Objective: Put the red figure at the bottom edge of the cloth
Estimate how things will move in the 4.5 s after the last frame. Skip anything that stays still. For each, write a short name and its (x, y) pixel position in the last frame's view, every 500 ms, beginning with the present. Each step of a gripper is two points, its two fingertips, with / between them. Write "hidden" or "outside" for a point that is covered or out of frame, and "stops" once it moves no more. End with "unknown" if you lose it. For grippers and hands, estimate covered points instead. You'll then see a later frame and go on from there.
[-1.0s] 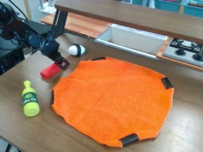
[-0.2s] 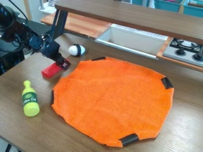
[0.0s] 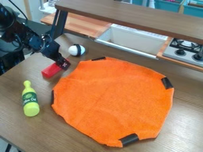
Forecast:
red rectangular block: (56, 68) (58, 66) (57, 65) (55, 66) (70, 70) (88, 76) (105, 87) (123, 98) (120, 109) (114, 118)
black robot gripper: (67, 68)/(62, 63) (68, 66)/(63, 62) (63, 68)/(60, 63) (62, 68)/(58, 63) (75, 73)/(72, 68) (93, 81)/(91, 74) (110, 93)/(108, 86) (127, 106)/(125, 98) (122, 116)/(122, 107) (115, 122)/(116, 115)

